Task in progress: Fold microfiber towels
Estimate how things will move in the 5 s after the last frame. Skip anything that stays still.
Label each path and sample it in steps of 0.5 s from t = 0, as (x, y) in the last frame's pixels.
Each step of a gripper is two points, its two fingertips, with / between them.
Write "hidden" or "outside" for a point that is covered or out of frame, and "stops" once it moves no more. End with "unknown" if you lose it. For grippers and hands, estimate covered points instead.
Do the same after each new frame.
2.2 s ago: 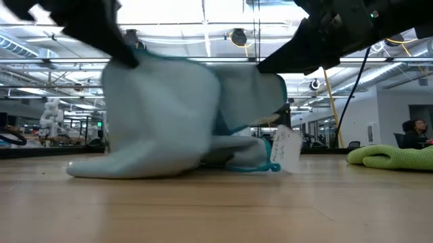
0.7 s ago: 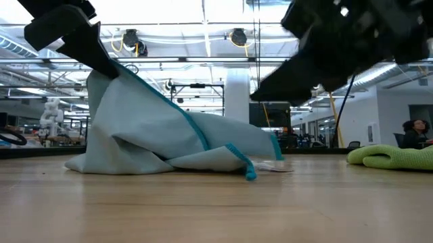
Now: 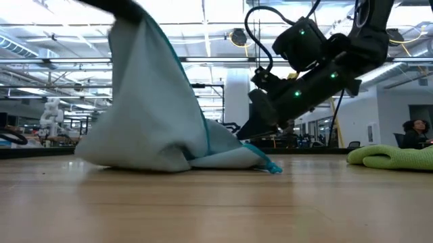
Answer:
light blue microfiber towel: (158, 115) (141, 109) (141, 109) (147, 99) (99, 114) (70, 127) (74, 127) (76, 128) (86, 128) (186, 94) (219, 77)
robot's left gripper: (144, 24)/(144, 24) outside outside outside outside outside outside outside outside outside outside
robot's right gripper: (238, 137)/(240, 138) (242, 100)/(243, 104) (230, 120)/(235, 122) (232, 155)/(233, 155) (231, 143)/(231, 143) (256, 117)/(245, 116) (254, 154)/(243, 142) (235, 179)/(224, 163) (231, 185)/(230, 184) (256, 39)/(256, 39) outside

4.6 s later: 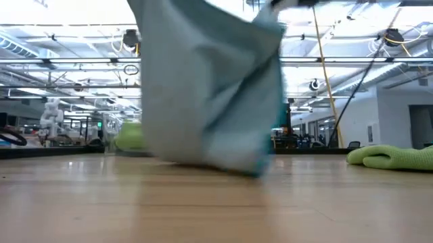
light blue microfiber towel: (211, 85) (221, 76) (184, 98) (173, 144) (173, 158) (186, 167) (203, 177) (204, 187) (203, 191) stops
robot's left gripper: outside outside outside (88, 31)/(85, 27) (66, 44)/(29, 5) (69, 31)/outside (72, 139)/(65, 138) (39, 183)/(39, 183) (69, 131)/(69, 131) (102, 122)/(103, 122) (92, 145)/(105, 143)
robot's right gripper: (266, 10)/(266, 10) outside (332, 44)/(332, 45) (394, 123)/(393, 124) outside/(406, 130) (332, 81)/(319, 101) (269, 122)/(263, 130) (342, 194)/(330, 196) (334, 121)/(320, 128) (294, 107)/(294, 108) (277, 115)/(277, 116)

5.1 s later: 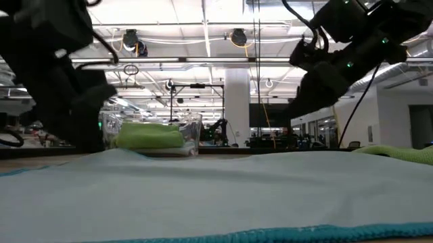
robot's left gripper: (90, 151)/(100, 150) (102, 139)/(107, 139) (107, 145)/(129, 139) (95, 163)/(118, 159) (114, 154)/(115, 153) (131, 122)/(133, 122) (95, 147)/(98, 146) (72, 160)/(101, 153) (88, 156)/(117, 146) (109, 146)/(130, 140) (102, 136)/(87, 141)
robot's right gripper: (280, 118)/(280, 119) (294, 134)/(293, 134) (296, 134)/(293, 134) (300, 135)/(296, 136) (296, 131)/(293, 132) (296, 130)/(292, 131) (297, 131)/(293, 132) (301, 135)/(296, 136) stops

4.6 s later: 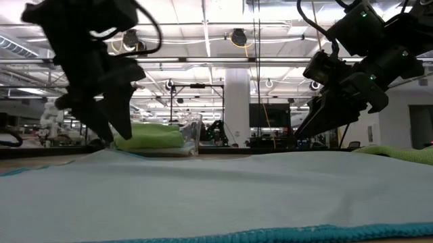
light blue microfiber towel: (203, 191) (203, 191) (203, 191) (203, 191) (203, 188) (202, 185) (202, 185) (202, 185) (198, 178) (194, 170) (189, 163)
robot's left gripper: (111, 142)/(129, 139) (99, 137)/(79, 142) (94, 154)/(73, 156) (101, 160)/(91, 161) (98, 157)/(98, 157) (90, 144)/(89, 144) (90, 144)/(90, 144) (90, 144)/(89, 144) (86, 142)/(86, 142) (101, 124)/(101, 124) (93, 103)/(92, 103)
robot's right gripper: (301, 135)/(296, 136) (301, 135)/(296, 136) (301, 136)/(297, 137) (301, 136)/(297, 136) (301, 136)/(297, 137) (287, 133)/(290, 135) (291, 140)/(297, 148) (299, 161)/(296, 160) (291, 157)/(291, 156) (284, 121)/(284, 121) (303, 108)/(303, 108)

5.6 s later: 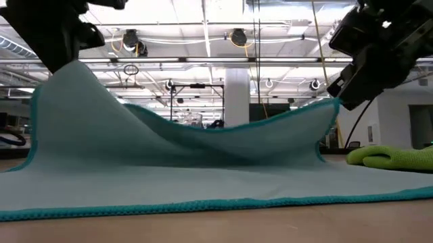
light blue microfiber towel: (186, 159) (179, 151) (182, 144) (184, 145) (186, 151) (186, 156) (186, 160) (186, 163) (186, 166) (202, 178) (206, 181)
robot's left gripper: (69, 87)/(69, 87) (48, 62)/(47, 61) (5, 52)/(5, 52) (12, 32)/(11, 31) outside outside outside outside outside outside outside
robot's right gripper: (339, 99)/(339, 99) (370, 104)/(370, 104) (407, 125)/(407, 125) (420, 120)/(420, 120) outside outside outside outside outside outside outside

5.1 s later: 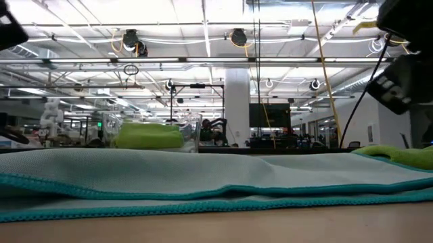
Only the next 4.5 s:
robot's right gripper: outside/(417, 96) (409, 8)/(371, 43) outside outside outside stops

